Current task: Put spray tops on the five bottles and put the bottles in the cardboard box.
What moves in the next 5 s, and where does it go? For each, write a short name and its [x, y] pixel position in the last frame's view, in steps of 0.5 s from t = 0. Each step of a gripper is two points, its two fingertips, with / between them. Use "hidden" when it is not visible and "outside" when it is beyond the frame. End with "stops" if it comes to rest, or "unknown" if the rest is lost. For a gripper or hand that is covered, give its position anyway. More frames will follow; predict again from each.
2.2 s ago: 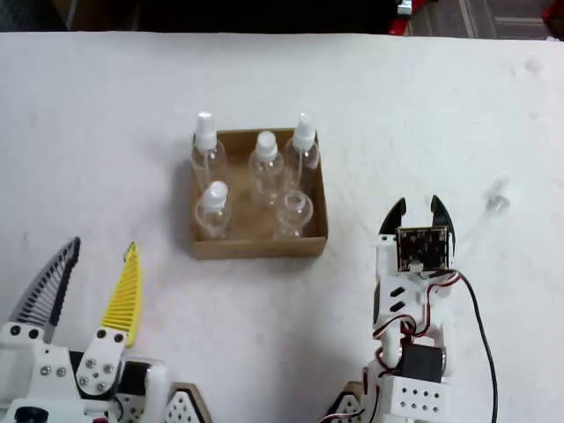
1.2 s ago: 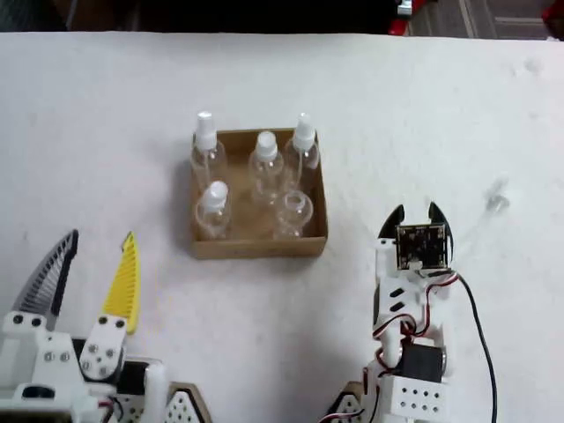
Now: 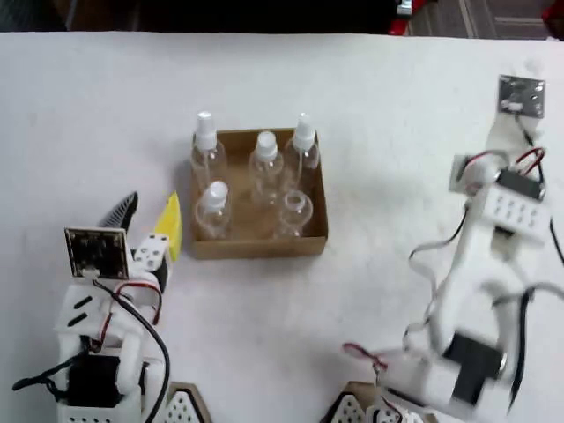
white spray top: hidden hidden hidden hidden hidden hidden hidden [330, 128] [298, 117] [299, 122] [320, 117]
right gripper: [476, 183]/[504, 190] [490, 189]/[515, 199] [488, 196]/[510, 206] [493, 194]/[509, 201] [506, 174]/[522, 181] [509, 155]/[526, 162] [448, 136]/[469, 140] [334, 111]/[358, 109] [277, 97]/[302, 88] [282, 105]/[303, 96] [307, 100]/[324, 95]

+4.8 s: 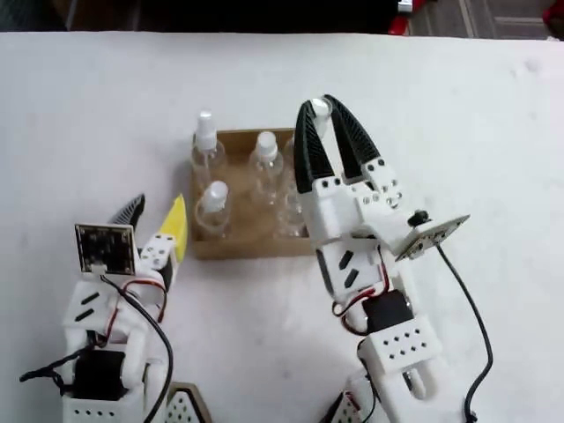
white spray top: [322, 118] [318, 116] [314, 110] [310, 125] [308, 156] [307, 174] [303, 185] stops
left gripper: [143, 194]/[182, 194] [143, 194]/[182, 194] [143, 194]/[182, 194] [143, 194]/[182, 194] [143, 194]/[182, 194] [143, 194]/[182, 194] [143, 194]/[182, 194] [143, 194]/[170, 194] [143, 194]/[155, 195] [143, 216]/[149, 217] [143, 252]/[150, 253]
right gripper: [308, 100]/[326, 95] [305, 100]/[322, 95] [301, 94]/[318, 89] [298, 110]/[314, 106] [296, 142]/[313, 140] [296, 160]/[314, 159] [283, 176]/[315, 166] [302, 180]/[328, 172] [330, 182]/[344, 179] [351, 202]/[359, 200] [367, 232]/[375, 232]

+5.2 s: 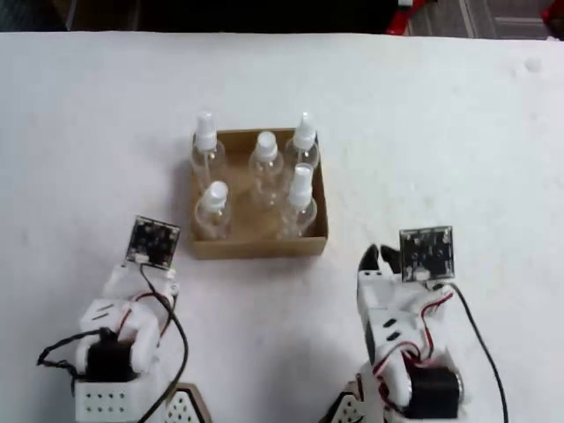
left gripper: [144, 267]/[150, 268] [140, 286]/[146, 287] [137, 297]/[143, 298] stops
right gripper: [374, 244]/[382, 244] [366, 273]/[374, 273] [362, 290]/[370, 290] stops

